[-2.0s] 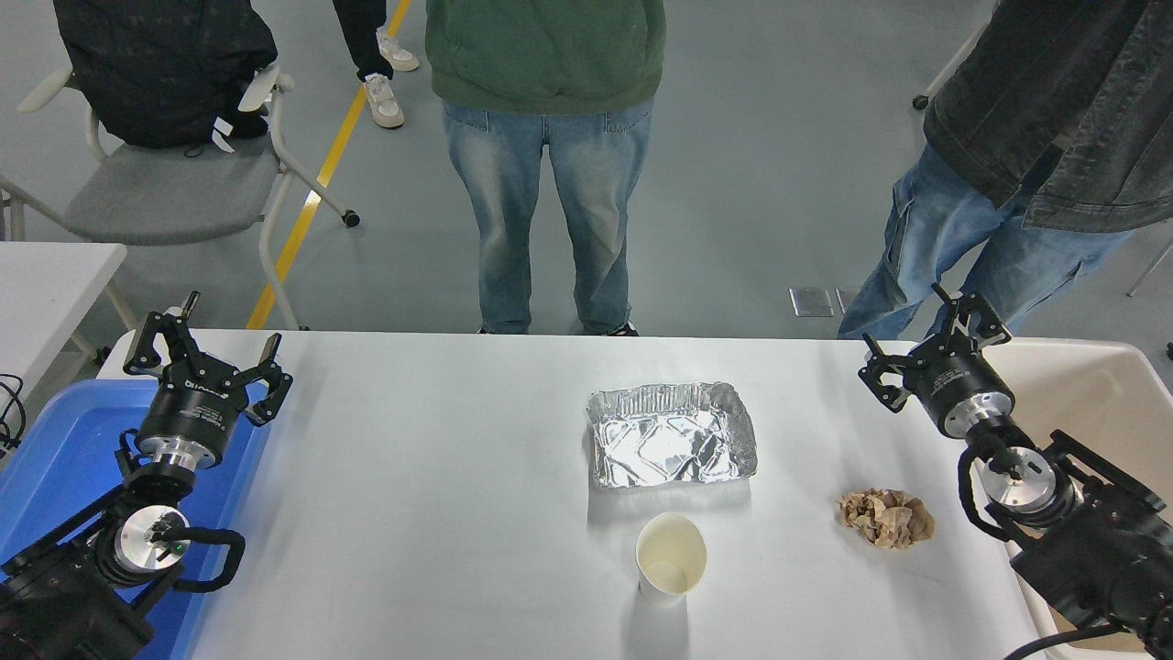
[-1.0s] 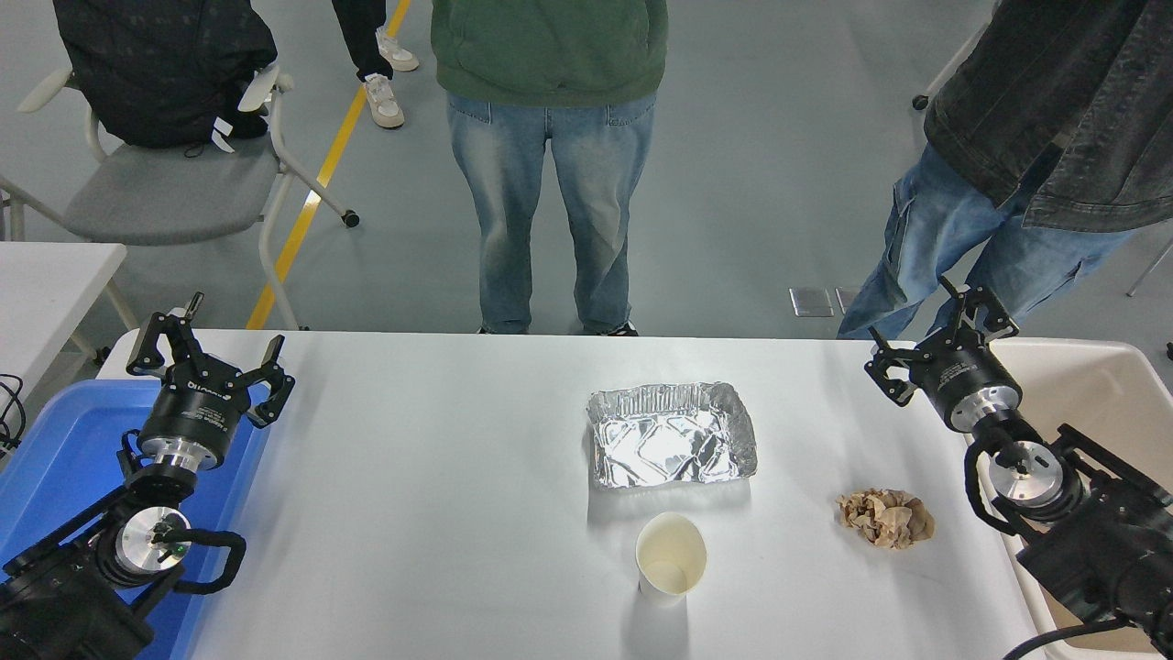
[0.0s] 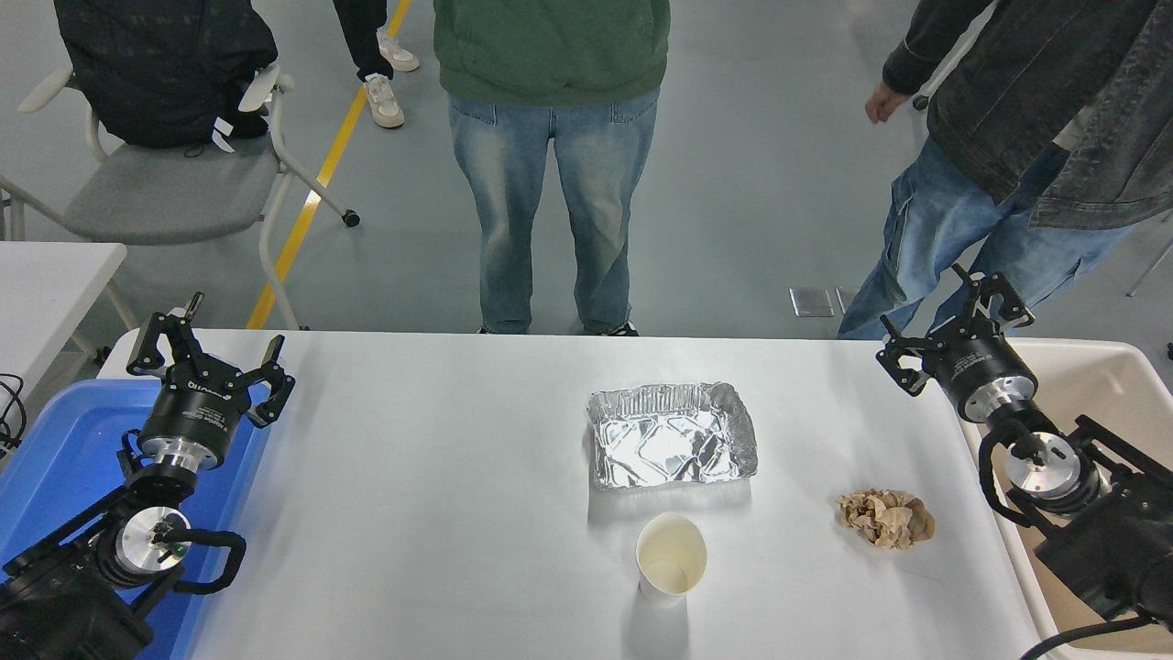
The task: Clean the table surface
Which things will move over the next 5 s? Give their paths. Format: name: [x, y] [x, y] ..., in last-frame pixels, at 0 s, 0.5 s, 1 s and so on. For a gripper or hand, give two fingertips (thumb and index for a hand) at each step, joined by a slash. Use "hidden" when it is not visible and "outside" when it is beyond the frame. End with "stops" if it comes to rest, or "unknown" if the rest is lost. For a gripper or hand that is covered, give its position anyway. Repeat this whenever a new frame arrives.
human hand: [885, 117]/[874, 123] [920, 106]/[913, 112] [928, 102]/[922, 108] [924, 112]/[918, 118] [925, 127]/[919, 134] stops
robot's right gripper: [955, 262]/[888, 309] [956, 234]/[895, 295] [888, 261]/[854, 333] [789, 356]/[796, 419] [704, 488]/[747, 495] [691, 531]/[750, 519] [682, 528]/[743, 517] [689, 528]/[761, 533] [686, 546]/[760, 551] [667, 548]/[741, 553] [658, 556]/[725, 558]

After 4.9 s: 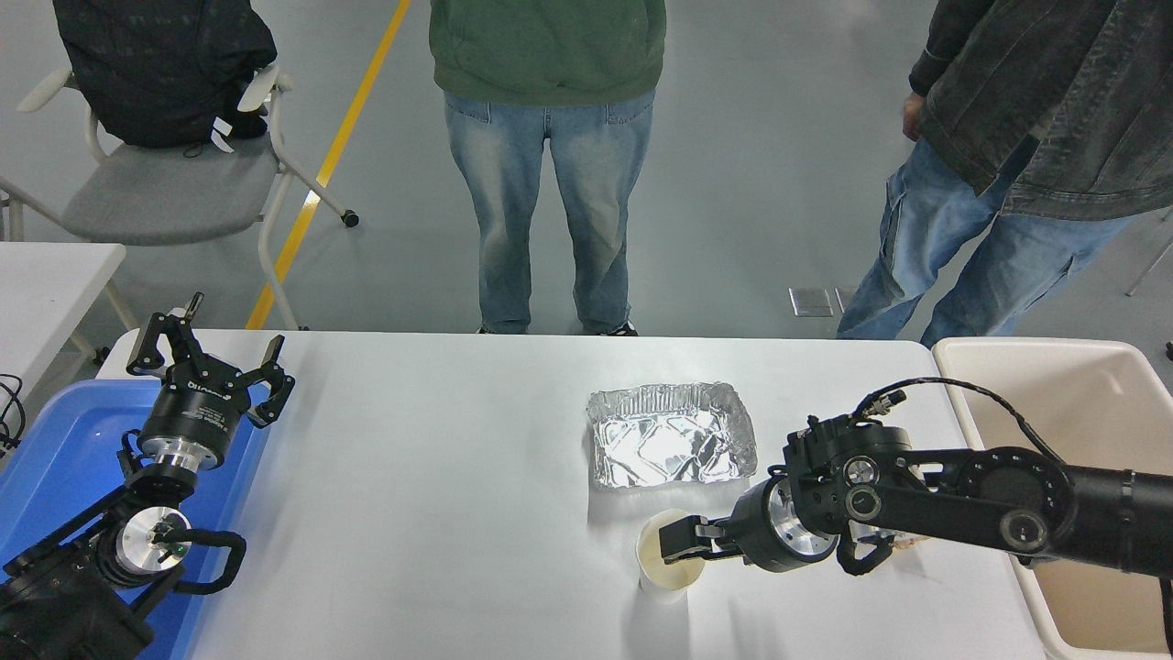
white paper cup: [669, 561] [669, 559] [638, 565] [657, 532] [715, 482] [831, 423] [911, 381] [976, 343] [1035, 348] [1102, 410] [1143, 462]
robot's right gripper: [658, 556]/[728, 558] [667, 550]/[699, 550] [654, 559]/[654, 559] [655, 533]/[655, 533] [746, 455]/[746, 455] [869, 404]/[869, 404] [933, 365]/[933, 365] [1007, 331]/[1007, 331] [1078, 345]/[1078, 345] [1146, 428]/[1146, 428] outside

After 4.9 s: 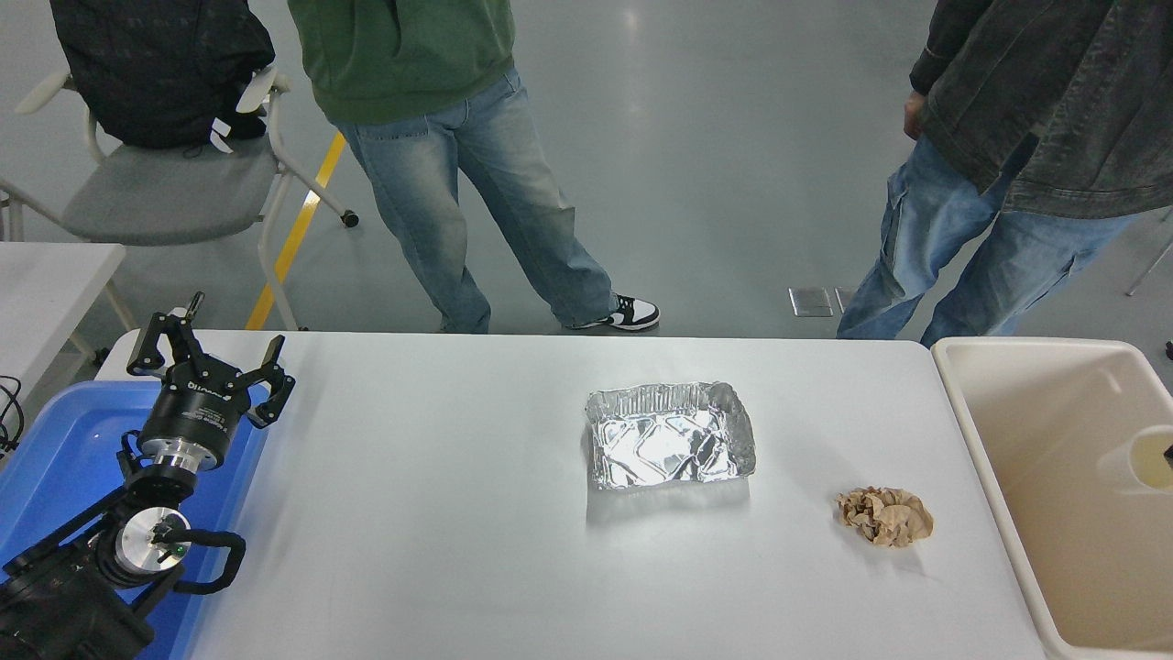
white paper cup: [1142, 460] [1146, 469] [1068, 536] hidden hidden hidden hidden hidden hidden hidden hidden
human hand: [920, 132]/[915, 139] [923, 132]/[918, 139] [922, 133]/[917, 141] [920, 134]/[915, 141] [917, 132]/[912, 139] [919, 140]/[911, 148] [956, 170]/[940, 183] outside outside outside [896, 103]/[886, 111]
robot's right gripper: outside outside [1168, 445]/outside outside outside [1127, 331]/[1100, 398] [1030, 277]/[973, 333] [1010, 261]/[941, 309] [938, 245]/[881, 302] [839, 253]/[817, 322] [769, 307]/[793, 366]

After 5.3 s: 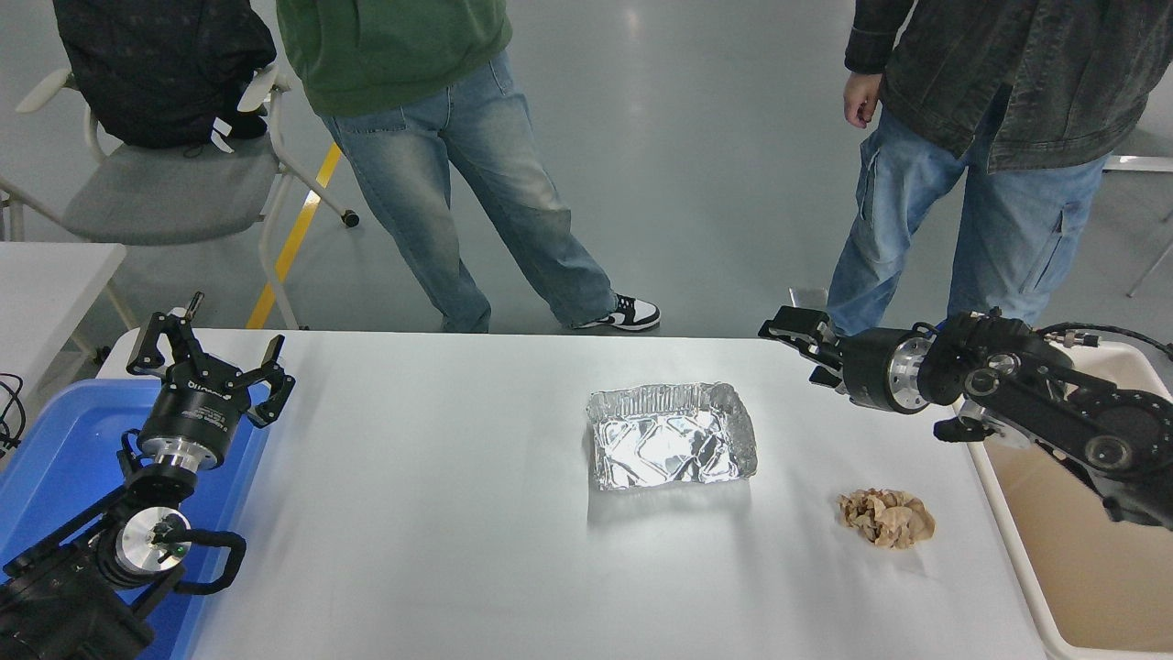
human hand: [871, 117]/[861, 127] [857, 121]/[846, 129] [849, 122]/[839, 130] [854, 125]/[845, 133] [852, 125]/[843, 132] [850, 125]/[843, 134] [850, 125]/[842, 135] [850, 127]/[842, 136] [851, 128]/[843, 137] [847, 119]/[832, 131] [828, 83]/[786, 105]
robot's right gripper: [753, 330]/[801, 369] [683, 383]/[738, 394] [667, 402]/[723, 400] [694, 396]/[750, 392] [688, 404]/[744, 404] [700, 412]/[757, 411] [701, 421]/[752, 420] [713, 422]/[731, 422] [724, 422]/[724, 422] [719, 410]/[719, 410] [725, 396]/[725, 396]

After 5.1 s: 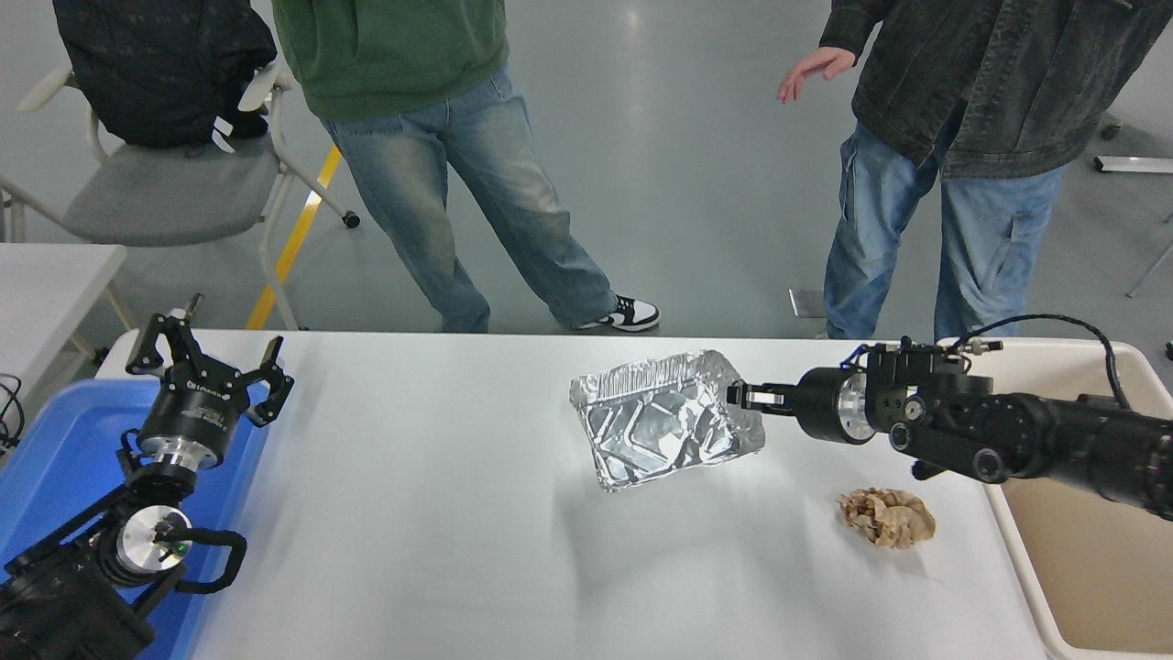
aluminum foil tray: [665, 418] [706, 381] [786, 338] [931, 321] [1116, 343] [1145, 413] [1140, 455] [1132, 473] [1124, 477] [1098, 492] hidden
human hand: [825, 77]/[779, 101] [862, 127]/[856, 139] [846, 126]/[837, 135] stops
robot's right gripper: [728, 392]/[728, 392] [767, 353]/[767, 353] [859, 309]/[859, 309] [1029, 308]/[1029, 308] outside outside outside outside outside outside outside

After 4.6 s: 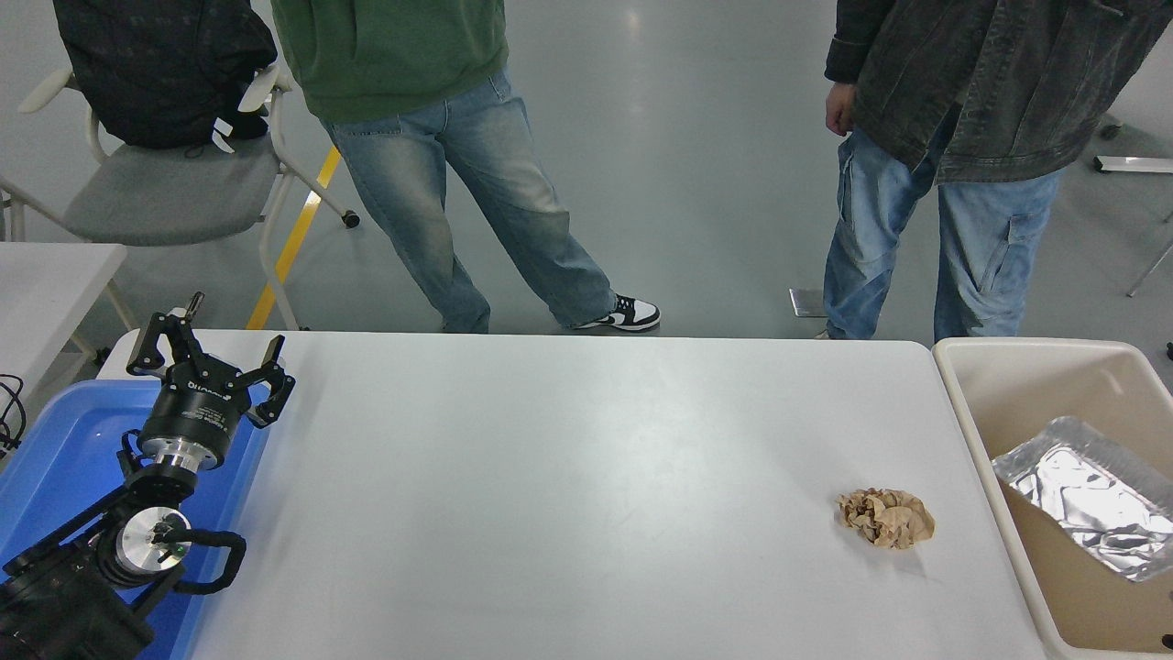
robot's right gripper: outside outside outside [1115, 358]/[1072, 419] [1005, 286]/[944, 338] [943, 268]/[877, 315] [930, 265]/[863, 312] [899, 278]/[855, 341] [842, 335]/[851, 395] [845, 403]/[887, 445] [856, 467]/[916, 477]

